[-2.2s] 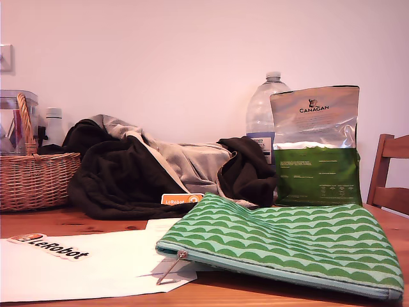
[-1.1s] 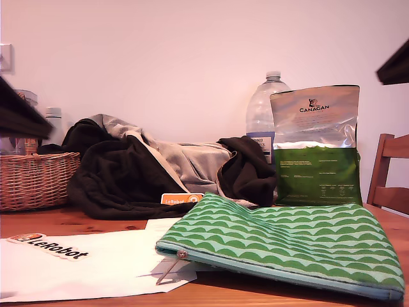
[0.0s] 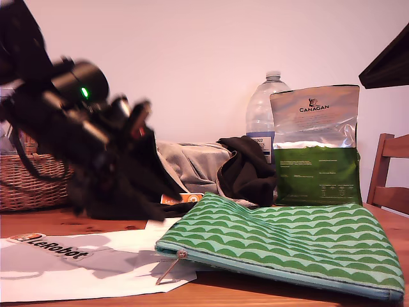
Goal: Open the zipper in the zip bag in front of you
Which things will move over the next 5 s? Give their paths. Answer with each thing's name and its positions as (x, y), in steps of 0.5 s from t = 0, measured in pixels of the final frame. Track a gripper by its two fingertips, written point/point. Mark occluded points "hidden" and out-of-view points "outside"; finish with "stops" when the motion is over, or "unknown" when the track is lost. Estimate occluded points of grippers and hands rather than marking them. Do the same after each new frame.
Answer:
green patterned zip pouch: (282, 243) (285, 241) (287, 239) (292, 224) (300, 201) (302, 197) stops
robot's left gripper: (164, 220)/(179, 202) (176, 250)/(193, 232) (195, 250)/(207, 238) (222, 203)/(223, 202) (238, 177)/(239, 176) (240, 170)/(241, 169) (241, 169)/(242, 167) stops
robot's right gripper: (362, 82)/(362, 83) (361, 81)/(361, 82) (358, 75)/(359, 75) (347, 63)/(348, 65) (303, 81)/(309, 87) (320, 115)/(330, 118) (298, 128)/(308, 132) (253, 177)/(265, 180) (222, 186)/(241, 191) (226, 175)/(243, 181) (224, 169)/(229, 171)

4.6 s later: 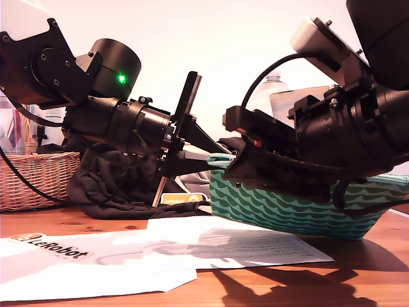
green patterned zip pouch: (304, 196) (303, 196) (301, 199) (292, 205) (287, 207) (284, 204) stops
robot's left gripper: (242, 167)/(243, 166) (242, 167)/(243, 166) (241, 170)/(242, 169) (226, 185)/(227, 184) (223, 190)/(224, 189) (224, 188)/(225, 187) (225, 187)/(225, 186) (227, 183)/(227, 182) stops
robot's right gripper: (225, 175)/(242, 181) (226, 171)/(227, 171) (228, 179)/(229, 179) (234, 201)/(235, 201) (216, 213)/(223, 215) (210, 201)/(228, 206) (209, 191)/(224, 196) (213, 192)/(218, 194) (216, 197)/(217, 197) (210, 188)/(226, 194) (215, 194)/(216, 194)

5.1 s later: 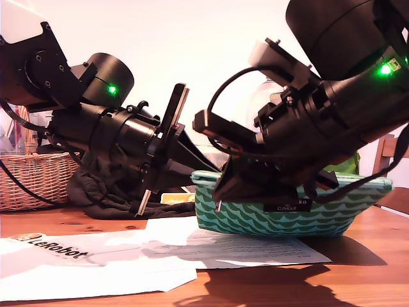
green patterned zip pouch: (286, 202) (286, 212) (286, 220) (273, 226) (258, 228) (257, 231) (255, 230) (252, 226) (247, 224) (242, 223) (242, 223)
robot's left gripper: (227, 183)/(228, 182) (219, 198)/(220, 197) (212, 209)/(213, 208) (201, 213)/(202, 212) (190, 215)/(190, 215) (188, 217)/(189, 216) (189, 213)/(190, 212) (190, 212)/(191, 211) (190, 173)/(200, 167) (139, 144)/(157, 147) (156, 105)/(156, 105)
robot's right gripper: (215, 197)/(216, 197) (222, 217)/(223, 217) (234, 241)/(234, 241) (255, 266)/(256, 266) (281, 287)/(282, 287) (330, 302)/(331, 301) (356, 303)/(376, 295) (274, 155)/(275, 155) (275, 146)/(275, 146) (265, 138)/(266, 139) (250, 85)/(251, 86)

